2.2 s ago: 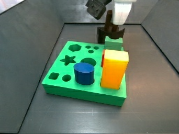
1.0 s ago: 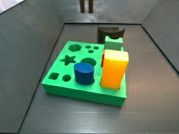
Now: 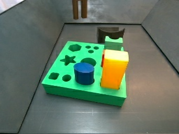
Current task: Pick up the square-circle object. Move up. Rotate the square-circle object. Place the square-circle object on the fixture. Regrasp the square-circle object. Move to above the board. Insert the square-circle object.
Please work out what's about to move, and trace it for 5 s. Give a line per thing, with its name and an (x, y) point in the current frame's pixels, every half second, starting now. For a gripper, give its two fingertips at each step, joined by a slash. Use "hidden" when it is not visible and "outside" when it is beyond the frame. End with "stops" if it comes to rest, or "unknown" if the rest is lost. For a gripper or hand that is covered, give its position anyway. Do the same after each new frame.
brown two-legged square-circle peg: (80, 4) (79, 5) (78, 5) (78, 5) (78, 7) (78, 13) (78, 19) (79, 23) (79, 25) stops
gripper: outside outside outside outside outside outside (84, 15)/(75, 15) (84, 18)/(76, 18) (84, 18)/(76, 18) (89, 15)/(71, 15) (89, 1)/(69, 1)

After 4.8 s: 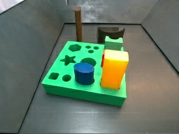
brown two-legged square-circle peg: (79, 25) (79, 25) (79, 25) (79, 25) (79, 25) (79, 25) (79, 25) (79, 22) (80, 13) (82, 4) hidden
gripper: (89, 5)/(70, 5) (88, 2)/(69, 1) (87, 3)/(71, 0) (85, 3)/outside (81, 4)/outside (79, 4)/outside (78, 14)/(79, 9) (79, 21)/(80, 18) (82, 7)/(82, 5) outside outside

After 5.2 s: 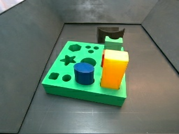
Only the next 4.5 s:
brown two-legged square-circle peg: hidden (82, 1) (81, 1) (80, 3) (80, 3) (73, 14) (64, 28) (55, 41) (55, 49) (59, 56)
gripper: outside outside outside outside outside outside (70, 14)/(52, 12) (63, 38)/(47, 37) (63, 46)/(47, 44) (68, 54)/(54, 52)

